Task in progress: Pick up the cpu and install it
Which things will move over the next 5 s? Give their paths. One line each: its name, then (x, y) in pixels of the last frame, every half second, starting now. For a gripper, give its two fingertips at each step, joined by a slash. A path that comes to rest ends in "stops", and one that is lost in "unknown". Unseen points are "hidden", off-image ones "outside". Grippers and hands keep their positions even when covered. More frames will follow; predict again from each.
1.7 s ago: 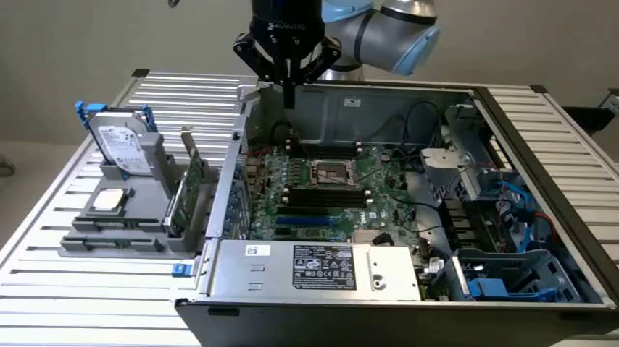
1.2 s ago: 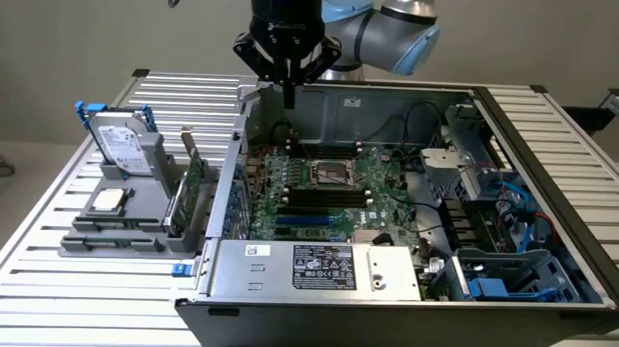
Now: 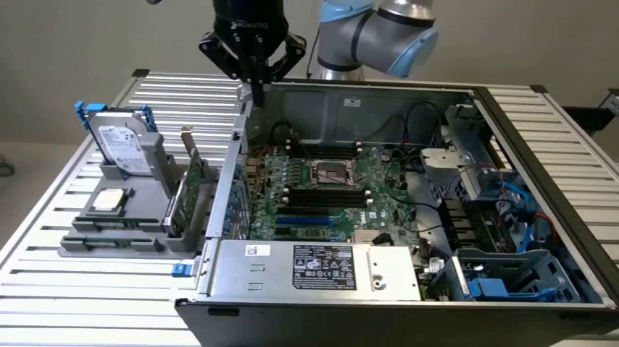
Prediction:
gripper: (261, 104)/(261, 104) (245, 103)/(245, 103) (229, 102)/(229, 102) (214, 102)/(213, 102) (198, 103)/(198, 103) (182, 103)/(182, 103) (167, 104)/(166, 104) (151, 105)/(151, 105) (136, 106)/(136, 106) (121, 107)/(120, 107) (105, 107)/(105, 107)

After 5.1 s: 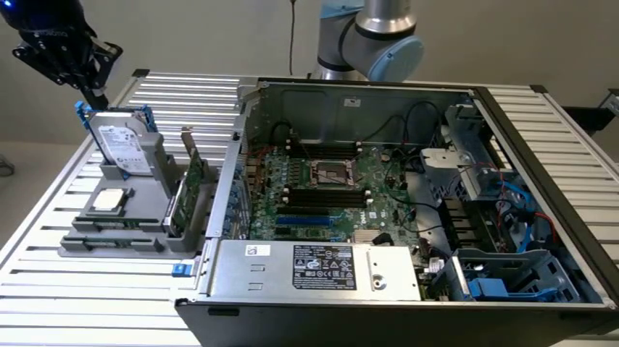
gripper: (102, 108)/(102, 108) (87, 108)/(87, 108) (85, 108)/(85, 108) (85, 108)/(85, 108) (85, 108)/(85, 108) (86, 108)/(84, 108) (94, 109)/(76, 107) (100, 108)/(69, 106) (103, 109)/(65, 106) (103, 114)/(66, 112) (102, 121)/(65, 119)

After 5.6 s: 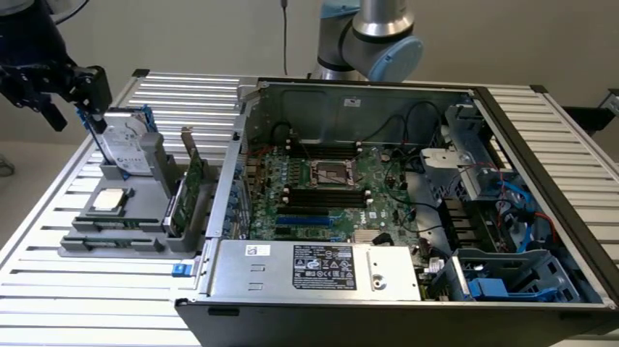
gripper: (101, 130)/(64, 128) (100, 138)/(63, 136) (100, 145)/(63, 143) (102, 151)/(64, 149) (103, 156)/(65, 155) (105, 161)/(68, 160) (107, 165)/(70, 164) (110, 169)/(73, 168) (113, 172)/(72, 172) (114, 176)/(74, 176) (114, 180)/(74, 179)

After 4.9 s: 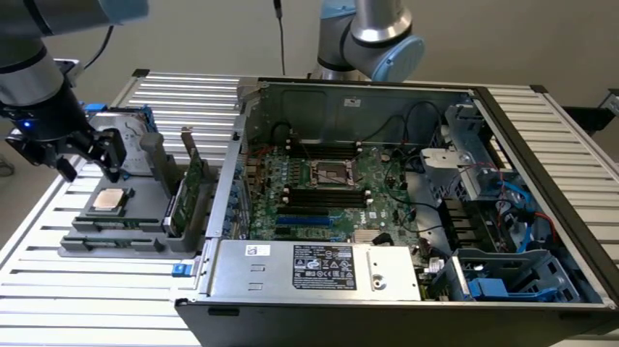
gripper: (115, 179)/(74, 179) (115, 183)/(75, 182) (116, 187)/(77, 185) (117, 191)/(80, 189) (119, 194)/(82, 192) (121, 198)/(85, 195) (123, 200)/(87, 197) stops

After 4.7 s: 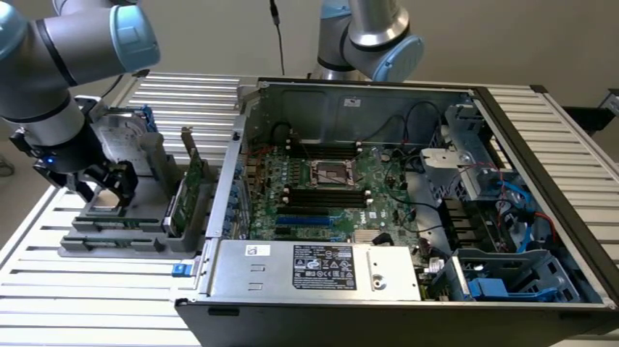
square silver CPU: (108, 199) (108, 199) (108, 199) (108, 199) (108, 199) (108, 199) (108, 199) (107, 197) (104, 193) (100, 185) (95, 177)
gripper: (126, 202)/(91, 199) (127, 202)/(92, 199) (127, 202)/(92, 199) (124, 202)/(95, 200) (123, 202)/(96, 200) (123, 202)/(97, 200) (122, 202)/(97, 200) (122, 202)/(97, 200) (120, 198)/(94, 195) (116, 191)/(90, 188) (111, 182)/(84, 180)

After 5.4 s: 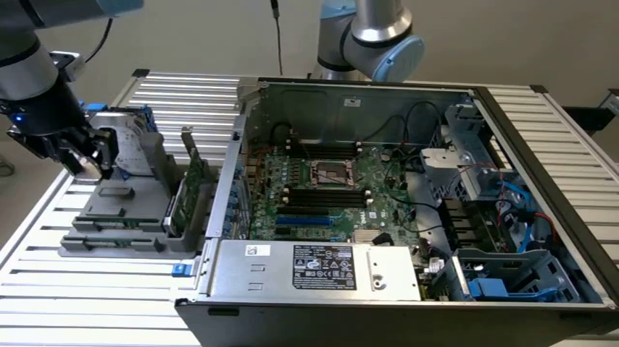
square silver CPU: (91, 171) (95, 161) (100, 151) (104, 141) (109, 130) (120, 118) (131, 105) (142, 95) (157, 91) (172, 87) (187, 82)
gripper: (107, 175)/(79, 172) (105, 166)/(76, 163) (111, 156)/(81, 153) (120, 145)/(89, 142) (129, 134)/(98, 130) (140, 122)/(107, 118) (152, 110)/(118, 106) (165, 100)/(129, 95) (178, 92)/(142, 87) (193, 89)/(157, 84) (209, 87)/(173, 82)

